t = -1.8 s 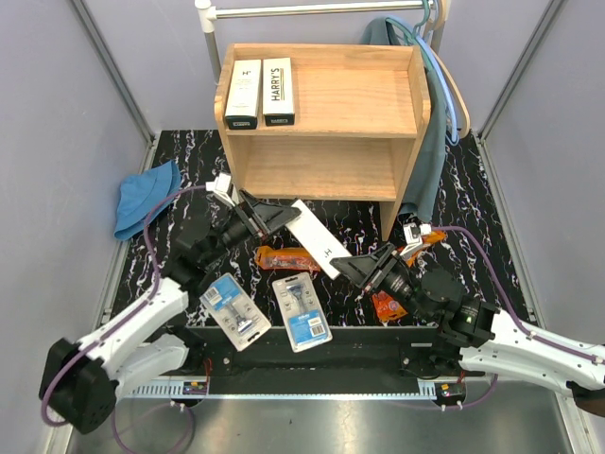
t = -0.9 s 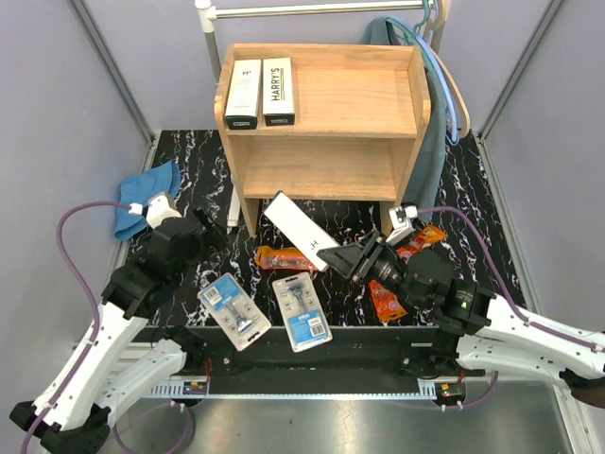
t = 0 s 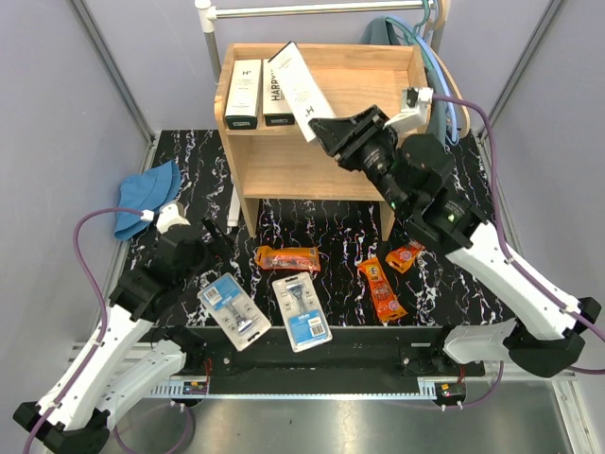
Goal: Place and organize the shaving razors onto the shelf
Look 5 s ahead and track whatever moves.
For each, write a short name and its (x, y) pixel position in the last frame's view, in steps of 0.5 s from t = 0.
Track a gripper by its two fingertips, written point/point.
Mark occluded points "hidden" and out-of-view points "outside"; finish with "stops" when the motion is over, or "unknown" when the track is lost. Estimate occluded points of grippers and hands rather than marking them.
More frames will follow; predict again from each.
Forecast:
white razor box with H logo: (302, 92) (316, 81) (313, 85) (306, 83) (308, 90) (310, 95) (311, 103) stops
robot's left gripper: (201, 257)/(231, 241) (203, 259)/(233, 244) (202, 258)/(233, 244) (202, 260)/(233, 245) (204, 260)/(235, 247) (206, 260)/(237, 247) (208, 254)/(240, 242) stops
robot's right gripper: (313, 122)/(322, 126) (324, 104)/(332, 112) (320, 107)/(326, 115) (306, 104)/(312, 113) (298, 97)/(311, 118) (296, 102)/(313, 125) (293, 123)/(314, 143) (301, 134)/(324, 153) (324, 108)/(348, 127) (340, 90)/(359, 102) (327, 94)/(342, 104)

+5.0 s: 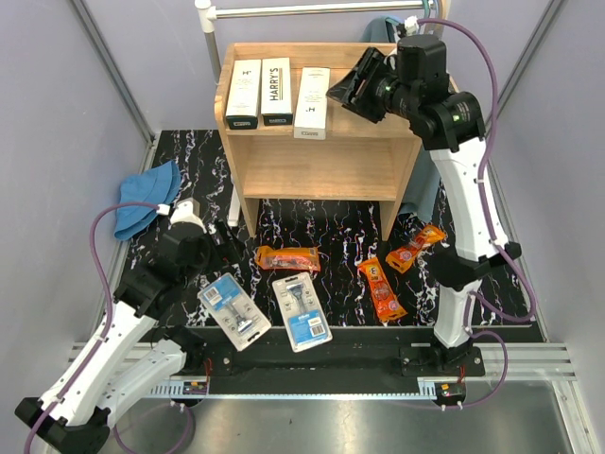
robot's left gripper: (212, 255)/(243, 245) (211, 256)/(243, 246) (211, 256)/(243, 247) (211, 256)/(243, 247) (211, 256)/(243, 247) (222, 264)/(253, 256) (249, 279)/(279, 274) (274, 284)/(304, 283) (279, 281)/(309, 280) (281, 282)/(311, 281) (284, 277)/(314, 276)
robot's right gripper: (328, 93)/(344, 103) (321, 91)/(329, 97) (314, 87)/(320, 93) (317, 84)/(330, 94) (325, 68)/(351, 88) (344, 119)/(368, 133) (367, 219)/(388, 230) (379, 260)/(405, 274) (375, 278)/(407, 287) (372, 293)/(401, 296) (386, 293)/(386, 293)

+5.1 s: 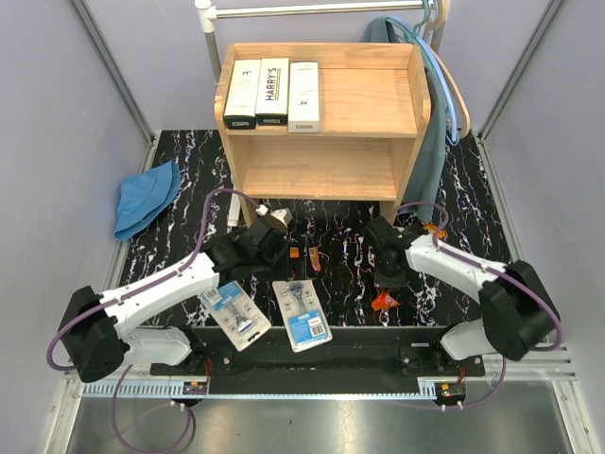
orange razor bag: (382, 283) (356, 283) (338, 284) (329, 287) (326, 288) (325, 284) (326, 277) (328, 272) (330, 266) (325, 249) (313, 199)
robot's left gripper: (285, 276)/(315, 275) (300, 270)/(327, 268) (317, 267)/(339, 264) (330, 265)/(331, 265) (328, 265)/(330, 265) (326, 256)/(327, 256) (331, 249)/(331, 250) (333, 249)/(332, 249) (296, 243)/(310, 245) (261, 259)/(286, 252) (259, 276)/(284, 267)
robot's right gripper: (384, 291)/(384, 291) (354, 282)/(355, 282) (330, 293)/(330, 293) (324, 297)/(325, 296) (322, 287)/(334, 287) (330, 291)/(340, 289) (330, 293)/(332, 292) (330, 291)/(330, 291) (332, 285)/(332, 285) (330, 270)/(330, 270) (313, 223)/(313, 223)

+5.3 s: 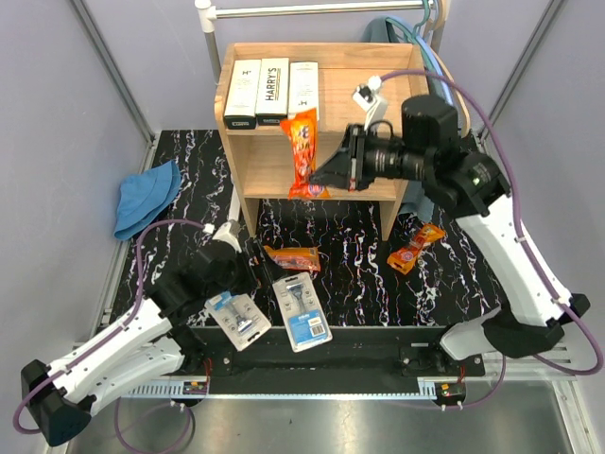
orange razor bag: (304, 154) (332, 100) (344, 87) (339, 92) (336, 96) stops
robot's left gripper: (259, 280)/(285, 272) (263, 283)/(289, 275) (265, 286)/(290, 279) (265, 287)/(290, 280) (265, 288)/(290, 281) (265, 288)/(290, 281) (259, 283)/(288, 279) (261, 263)/(292, 271) (282, 255)/(308, 274) (294, 254)/(307, 264) (304, 256)/(304, 256)
robot's right gripper: (310, 179)/(310, 179) (332, 117)/(332, 117) (346, 111)/(346, 111) (340, 112)/(343, 113) (332, 104)/(347, 109) (339, 92)/(365, 100) (355, 84)/(382, 89) (383, 167)/(406, 168) (384, 209)/(405, 211) (389, 226)/(407, 228) (389, 231)/(407, 233)

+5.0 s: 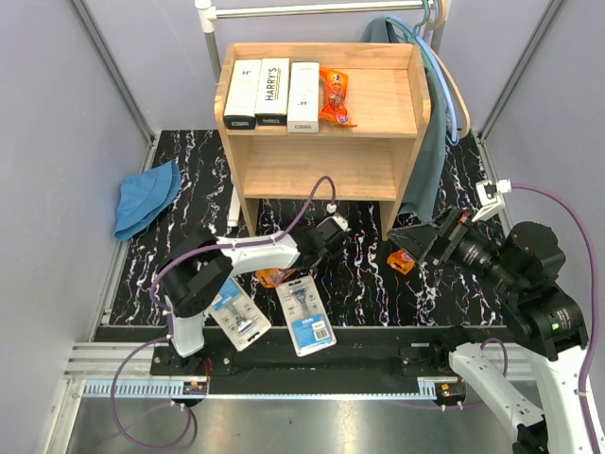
orange razor bag: (285, 266) (282, 267) (297, 259) (319, 249) (340, 238) (345, 239) (348, 242) (354, 246) (356, 246) (357, 244) (357, 240)
robot's left gripper: (304, 256)/(304, 256) (296, 257)/(296, 257) (302, 244)/(302, 244) (320, 228)/(320, 228) (335, 215)/(335, 215) (331, 212)/(331, 212) (338, 214)/(338, 214) (346, 214)/(346, 214) (350, 214)/(350, 214) (342, 222)/(333, 219) (273, 223)/(299, 217)
robot's right gripper: (389, 230)/(407, 232) (389, 232)/(407, 234) (380, 242)/(397, 246) (366, 250)/(375, 251) (361, 264)/(365, 262) (367, 265)/(362, 259) (369, 263)/(361, 257) (359, 270)/(354, 266) (346, 269)/(345, 268) (347, 269)/(347, 268) (346, 263)/(347, 263)

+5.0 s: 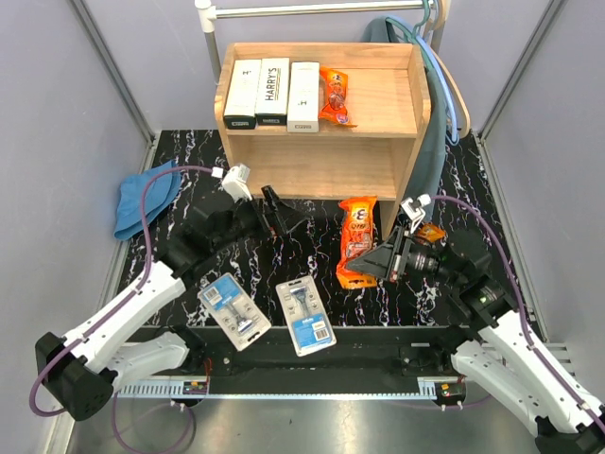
orange razor bag: (357, 242) (355, 227) (356, 209) (354, 147) (375, 89) (376, 77) (370, 75) (365, 91) (369, 95) stops
robot's left gripper: (279, 220)/(304, 215) (227, 261)/(260, 253) (226, 273)/(259, 267) (231, 276)/(263, 271) (233, 280)/(265, 275) (233, 285)/(265, 281) (234, 285)/(266, 281) (234, 286)/(266, 283) (238, 286)/(269, 284) stops
robot's right gripper: (347, 264)/(347, 264) (346, 249)/(348, 249) (350, 234)/(352, 234) (348, 175)/(352, 176) (366, 116)/(371, 117) (366, 105)/(371, 106) (361, 104)/(366, 105) (353, 102)/(373, 107) (362, 98)/(395, 106) (387, 82)/(422, 88) (402, 96)/(439, 105)

